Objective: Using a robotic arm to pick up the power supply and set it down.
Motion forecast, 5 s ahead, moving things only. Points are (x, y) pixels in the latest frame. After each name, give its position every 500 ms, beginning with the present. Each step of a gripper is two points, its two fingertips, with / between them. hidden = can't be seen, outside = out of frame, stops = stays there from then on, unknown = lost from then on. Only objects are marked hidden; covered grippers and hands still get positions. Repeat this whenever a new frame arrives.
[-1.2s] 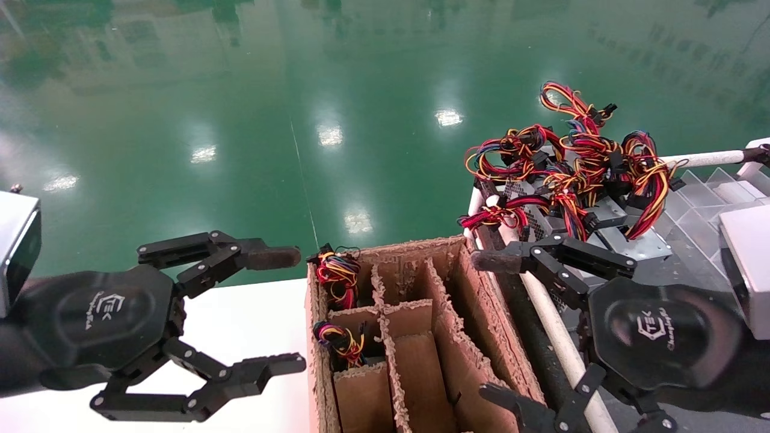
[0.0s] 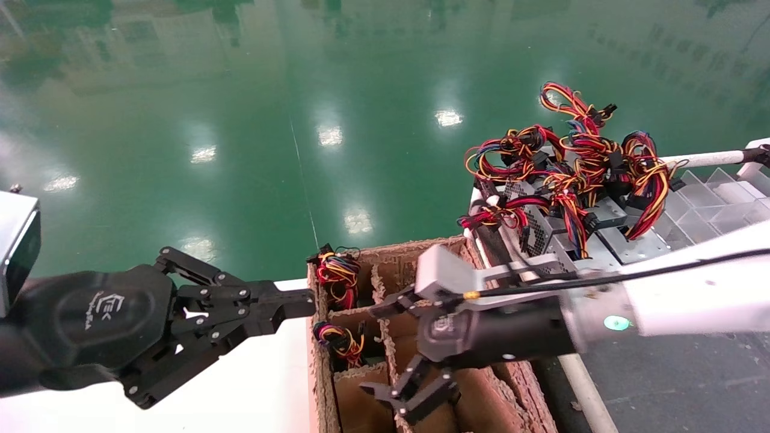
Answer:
grey power supply with coloured cables: (359, 369) (359, 369) (359, 369) (359, 369) (358, 368) (358, 367) (359, 359) (367, 328) (374, 297) (454, 204) (604, 117)
robot's left gripper: (316, 309)/(316, 298) (317, 307)/(316, 300) (316, 311)/(316, 296) (312, 333)/(312, 277) (298, 364)/(300, 256) (290, 377)/(293, 249) stops
robot's right gripper: (361, 389)/(375, 324) (332, 372)/(346, 314) (323, 368)/(338, 314) (323, 362)/(334, 322) (321, 350)/(327, 332) (321, 345)/(323, 340) (318, 320)/(319, 317) (330, 270)/(331, 267) (371, 190)/(372, 188) (467, 58)/(469, 56) outside

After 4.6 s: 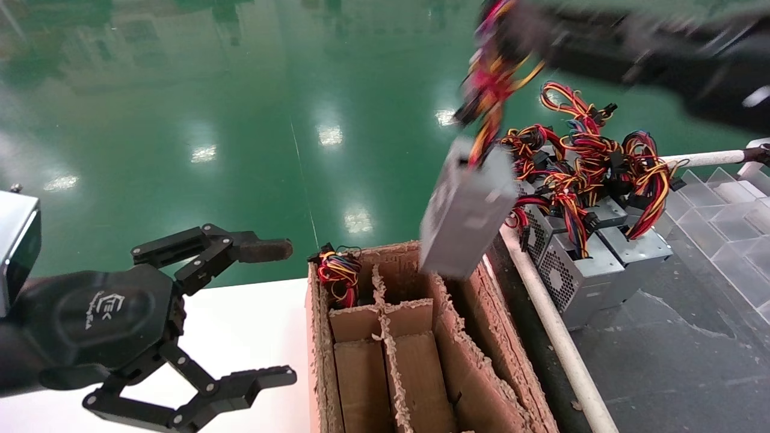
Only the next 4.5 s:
grey power supply with coloured cables: (472, 184) (638, 100) (657, 150) (677, 199) (697, 249) (671, 248) stops
robot's right gripper: (501, 20)/(502, 19) outside outside outside (761, 126)/(763, 126) (708, 140)/(709, 140) (692, 153)/(696, 152) (701, 152)/(718, 147) (719, 127)/(749, 110) (648, 157)/(676, 125)

